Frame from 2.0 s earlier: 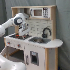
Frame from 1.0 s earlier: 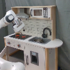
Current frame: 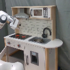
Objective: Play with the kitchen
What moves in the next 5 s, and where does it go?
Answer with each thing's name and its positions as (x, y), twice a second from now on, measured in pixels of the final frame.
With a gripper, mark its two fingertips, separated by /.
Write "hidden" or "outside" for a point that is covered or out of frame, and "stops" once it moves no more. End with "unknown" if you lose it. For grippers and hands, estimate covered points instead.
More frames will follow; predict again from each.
gripper: (21, 26)/(20, 29) (19, 23)/(18, 26) (17, 21)/(18, 24) (16, 20)/(18, 23) (16, 19)/(18, 23) (16, 19)/(18, 23) (16, 19)/(19, 23) (16, 19)/(20, 22) (16, 19)/(20, 22) (16, 19)/(21, 21) (17, 18)/(22, 20)

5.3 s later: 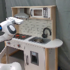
gripper: (18, 18)/(23, 19) (20, 17)/(25, 18) (22, 17)/(28, 17) (25, 17)/(30, 17) (27, 17)/(33, 17) (27, 17)/(33, 17) (27, 16)/(33, 16) (29, 16)/(34, 16) (29, 15)/(34, 16) (31, 16)/(31, 16) (31, 16)/(31, 16)

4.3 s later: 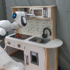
white toy microwave door: (40, 13) (40, 13) (40, 13) (39, 13) (39, 13) stops
gripper: (31, 16)/(31, 16) (31, 16)/(31, 16) (31, 16)/(31, 16) (30, 16)/(30, 16) (30, 16)/(30, 16) (29, 17)/(29, 17) (29, 17)/(29, 17) (27, 17)/(30, 17) (24, 17)/(29, 17) (25, 14)/(31, 15) (24, 13)/(30, 13)

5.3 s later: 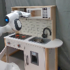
gripper: (23, 12)/(29, 14) (22, 12)/(28, 14) (19, 11)/(25, 13) (17, 10)/(23, 13) (16, 9)/(22, 12) (16, 9)/(22, 12) (16, 9)/(21, 13) (16, 9)/(21, 13) (15, 9)/(20, 14) (15, 9)/(20, 14) (15, 9)/(19, 14)

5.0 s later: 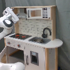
gripper: (15, 9)/(19, 14) (15, 9)/(19, 15) (16, 9)/(19, 15) (17, 10)/(19, 16) (18, 11)/(20, 17) (20, 12)/(21, 18) (22, 12)/(23, 19) (24, 11)/(25, 18) (26, 10)/(26, 17) (29, 13)/(29, 16) (31, 14)/(31, 14)

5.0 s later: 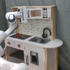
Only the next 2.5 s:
gripper: (31, 14)/(31, 14) (32, 15)/(32, 15) (30, 16)/(30, 16) (31, 16)/(31, 16) (31, 16)/(31, 16) (31, 14)/(31, 18)

